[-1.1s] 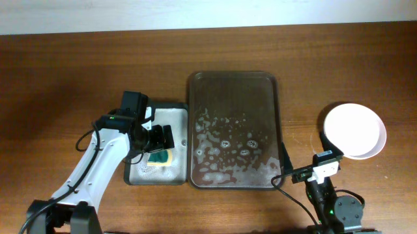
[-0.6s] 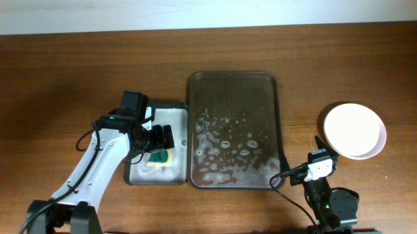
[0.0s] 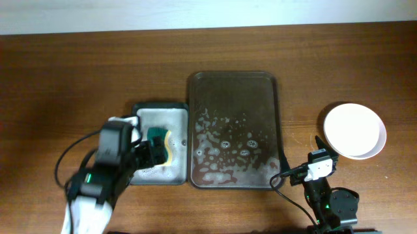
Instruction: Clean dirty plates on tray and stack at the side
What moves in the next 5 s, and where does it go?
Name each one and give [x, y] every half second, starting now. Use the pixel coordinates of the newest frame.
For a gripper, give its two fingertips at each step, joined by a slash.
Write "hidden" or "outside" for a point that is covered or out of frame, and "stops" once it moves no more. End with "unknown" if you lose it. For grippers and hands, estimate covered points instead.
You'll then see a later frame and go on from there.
robot's left gripper: [131, 148]/[163, 142] [103, 145]/[139, 145] [112, 146]/[147, 148] stops

